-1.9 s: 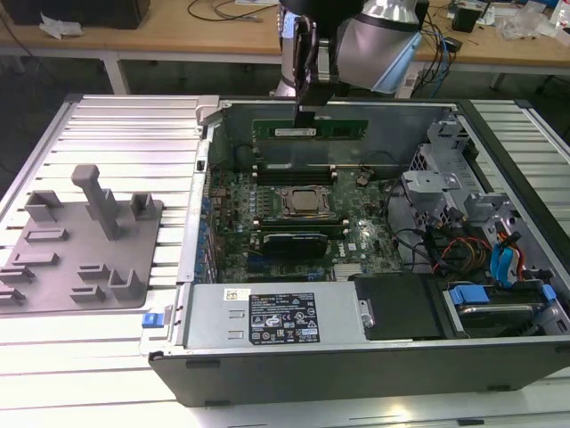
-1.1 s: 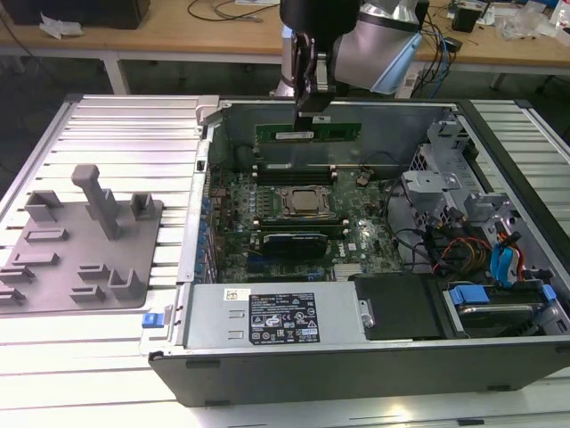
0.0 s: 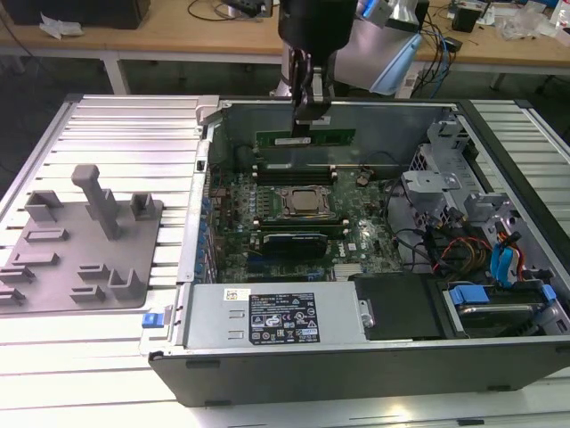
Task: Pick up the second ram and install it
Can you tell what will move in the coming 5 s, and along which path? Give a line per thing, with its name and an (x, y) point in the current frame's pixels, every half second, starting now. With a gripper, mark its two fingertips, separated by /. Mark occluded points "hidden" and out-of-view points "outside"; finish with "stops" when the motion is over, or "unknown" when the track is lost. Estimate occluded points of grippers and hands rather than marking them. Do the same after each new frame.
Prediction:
green RAM stick: (305, 138) (304, 146) (304, 151) (304, 152) (304, 152) (304, 154) (304, 156) (303, 162) (302, 167) (302, 170) (301, 175)
gripper: (294, 147)/(294, 147) (293, 154)/(293, 154) (294, 159)/(294, 159) (294, 159)/(294, 159) (294, 159)/(294, 159) (294, 159)/(294, 159) (293, 163)/(293, 163) (293, 170)/(293, 170) (292, 175)/(292, 175) (292, 178)/(292, 178) (291, 182)/(291, 182)

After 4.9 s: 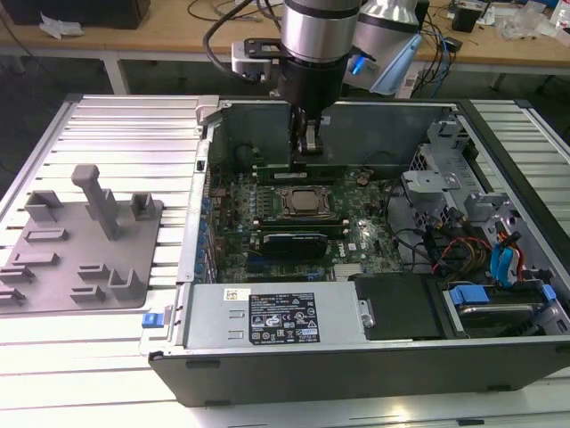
green RAM stick: (301, 173) (301, 181) (300, 189) (300, 197) (299, 204) (299, 208) (301, 212) (301, 214) stops
gripper: (291, 181)/(291, 181) (291, 186)/(291, 186) (291, 199)/(291, 199) (291, 205)/(291, 205) (290, 211)/(290, 211) (291, 215)/(291, 215) (292, 219)/(292, 219) (292, 223)/(292, 223) stops

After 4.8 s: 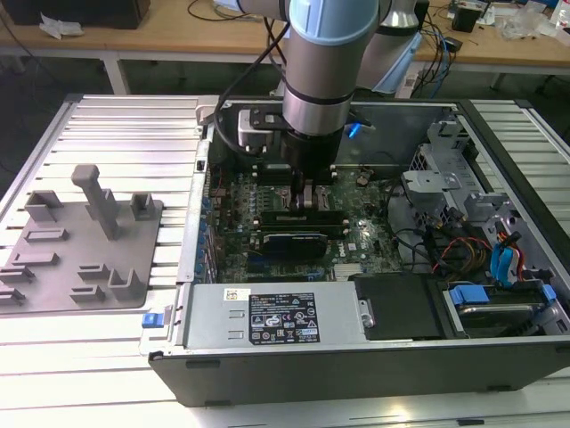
gripper: (292, 226)/(292, 226) (292, 226)/(292, 226) (292, 226)/(292, 226) (292, 227)/(292, 227) (292, 227)/(292, 227) (292, 229)/(292, 229) (292, 230)/(292, 230) (292, 230)/(292, 230) (292, 224)/(292, 227) (293, 214)/(294, 217) (293, 215)/(293, 215)

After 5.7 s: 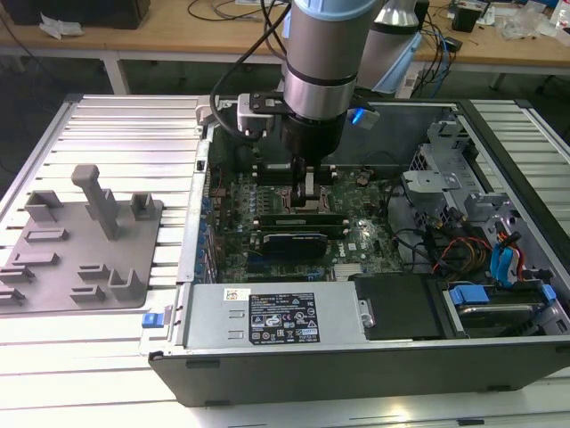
gripper: (293, 215)/(293, 215) (293, 215)/(293, 215) (293, 215)/(293, 215) (301, 215)/(301, 215) (322, 215)/(322, 215) (339, 216)/(339, 216) (337, 221)/(337, 221) stops

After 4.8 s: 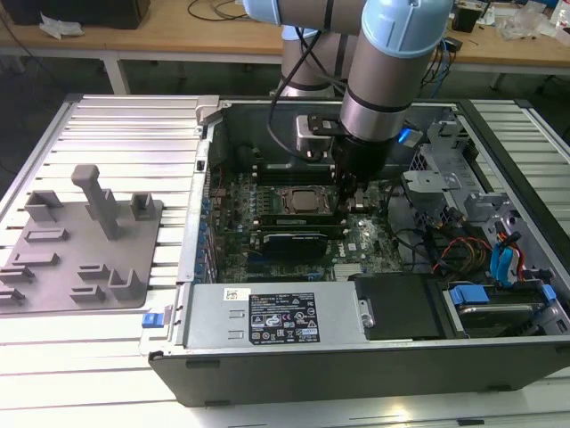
gripper: (335, 227)/(335, 227) (337, 219)/(337, 219) (336, 213)/(336, 213) (311, 213)/(311, 213) (284, 214)/(284, 214) (283, 215)/(283, 215) (282, 221)/(282, 221) (279, 226)/(279, 226) stops

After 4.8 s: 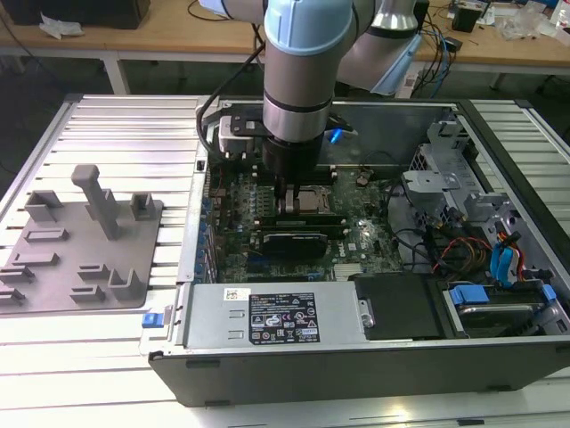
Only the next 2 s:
gripper: (277, 230)/(277, 230) (277, 230)/(277, 230) (278, 218)/(278, 218) (281, 213)/(281, 213) (296, 213)/(296, 213)

